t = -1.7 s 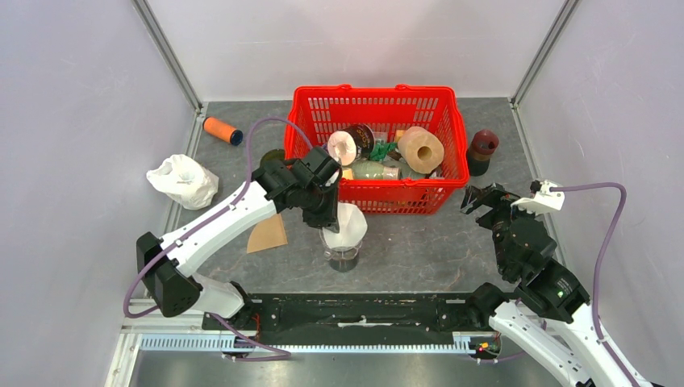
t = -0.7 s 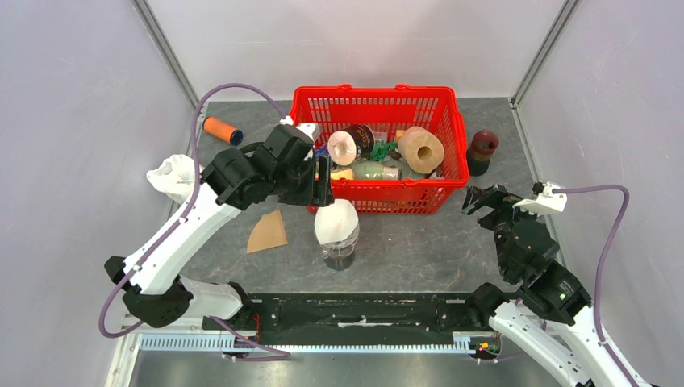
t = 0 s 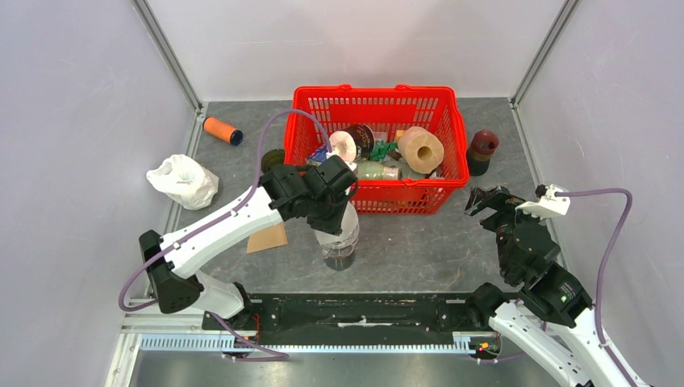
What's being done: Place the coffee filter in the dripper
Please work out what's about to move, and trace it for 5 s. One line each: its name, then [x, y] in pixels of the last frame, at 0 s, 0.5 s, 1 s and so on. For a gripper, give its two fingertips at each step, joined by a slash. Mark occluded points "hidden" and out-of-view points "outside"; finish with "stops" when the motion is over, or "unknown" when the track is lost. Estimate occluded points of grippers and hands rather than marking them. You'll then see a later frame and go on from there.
robot's left gripper: [337, 232]/[339, 232] [337, 232]/[338, 232] [337, 237]/[337, 237] [336, 238]/[340, 239] [332, 236]/[344, 239] [334, 238]/[341, 240] [334, 231]/[342, 233] [290, 188]/[322, 190] [234, 171]/[260, 153] [250, 171]/[269, 155] [265, 166]/[265, 166]

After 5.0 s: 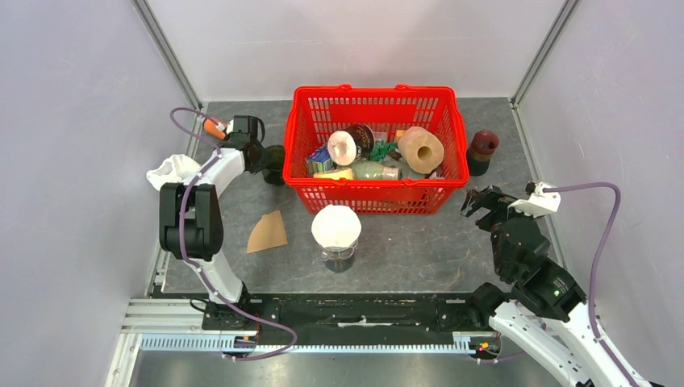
dark green dripper: [275, 164] [253, 129] [343, 127] [401, 167] [422, 154] [444, 140] [471, 109] [493, 108] [493, 118] [489, 125] [489, 124]
robot's left gripper: [265, 165]/[265, 165] [242, 133]/[242, 133] [328, 114]/[328, 114] [390, 157]/[390, 157] [396, 156]/[397, 156] [379, 142]/[406, 157] [299, 120]/[329, 123] [262, 152]/[290, 145] [252, 159]/[281, 149] stops
robot's right gripper: [470, 187]/[502, 199] [471, 187]/[502, 197] [428, 170]/[458, 170] [412, 163]/[439, 161] [423, 168]/[424, 168] [462, 152]/[462, 152] [488, 109]/[488, 109] [516, 113]/[516, 113] [508, 126]/[508, 126] [503, 133]/[503, 133] [501, 132]/[506, 138]

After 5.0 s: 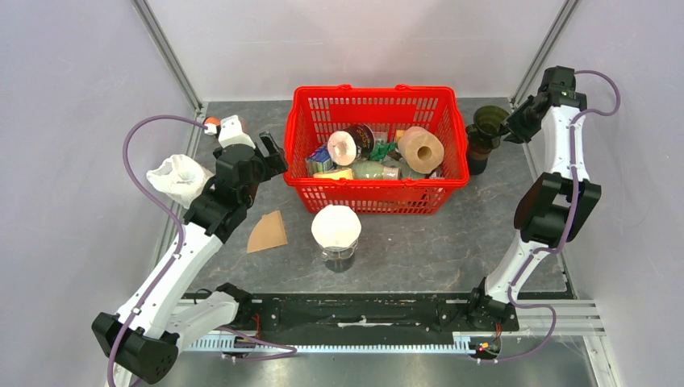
brown paper coffee filter: [267, 232] [267, 232] [267, 232] [267, 232] [267, 232] [267, 232] [268, 230] [275, 172] [314, 141] [387, 177] [395, 169]
robot's left gripper: [252, 160]/[281, 150] [252, 161]/[281, 151] [250, 183]/[275, 167] [241, 230]/[265, 212] [253, 244]/[276, 227] [261, 246]/[278, 233] [267, 236]/[274, 231] [245, 181]/[245, 181] [339, 130]/[339, 130] [381, 174]/[381, 174] [383, 161]/[383, 161]
robot's right gripper: [501, 132]/[506, 138] [504, 120]/[520, 137] [517, 117]/[540, 142] [505, 119]/[529, 139] [509, 119]/[534, 139] [508, 121]/[534, 141] [510, 120]/[535, 140] [500, 118]/[524, 138] [422, 130]/[442, 134] [396, 152]/[420, 150] [393, 158]/[412, 158]

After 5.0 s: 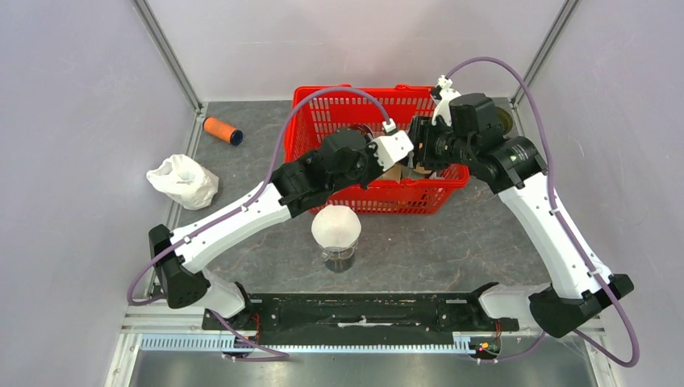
brown paper coffee filter: [395, 168] [400, 163] [399, 157] [387, 155] [380, 151] [379, 155] [379, 166] stops
robot's left gripper: [383, 160]/[383, 160] [388, 159]/[388, 159] [339, 145]/[365, 161] [360, 149]/[370, 163] [374, 152]/[375, 157] [376, 158]/[376, 158] [374, 171]/[374, 171] stops
robot's right gripper: [394, 158]/[412, 158] [403, 158]/[403, 158] [408, 166]/[408, 166] [394, 167]/[394, 167] [386, 163]/[386, 163] [394, 170]/[412, 165] [415, 172]/[443, 167] [400, 187]/[424, 178] [412, 192]/[438, 182] [401, 185]/[426, 176] [398, 184]/[421, 175]

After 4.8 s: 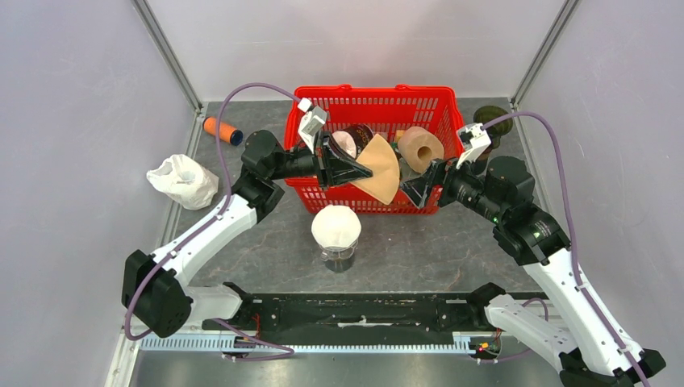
brown paper coffee filter: [377, 170] [378, 171] [379, 174] [381, 181] [382, 188] [385, 194] [398, 170] [413, 158] [425, 150] stops
robot's left gripper: [372, 172]/[372, 172] [374, 172]/[374, 172] [374, 175]/[374, 175] [376, 181]/[376, 181] [377, 189]/[377, 189] [379, 192]/[379, 192] [386, 158]/[389, 173] [389, 159]/[411, 178] [397, 153]/[423, 171] [388, 142]/[418, 155] [393, 135]/[418, 143]
robot's right gripper: [399, 183]/[423, 174] [395, 183]/[416, 172] [388, 180]/[407, 171] [385, 180]/[399, 167] [380, 184]/[386, 174] [380, 188]/[380, 187] [397, 162]/[397, 162] [430, 144]/[430, 144] [430, 146]/[430, 146] [427, 146]/[427, 146] [421, 146]/[421, 146]

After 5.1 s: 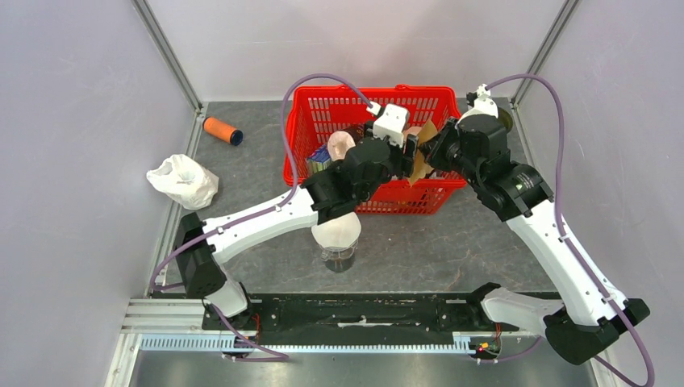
brown paper coffee filter: [422, 152] [419, 155] [419, 156] [421, 152] [443, 122] [489, 102] [495, 106] [496, 111] [498, 113] stops
robot's left gripper: [393, 139]/[417, 147] [406, 146]/[409, 147] [401, 145]/[401, 145] [401, 151]/[409, 155] [358, 140]/[388, 155] [296, 136]/[326, 137] [279, 143]/[309, 140] stops
robot's right gripper: [422, 146]/[422, 146] [419, 146]/[419, 146] [428, 150]/[428, 150] [428, 150]/[428, 150] [466, 123]/[466, 123] [509, 111]/[509, 111] [507, 119]/[507, 119] [504, 124]/[504, 124] [503, 123]/[507, 128] [518, 112]/[525, 118] [500, 110]/[501, 111]

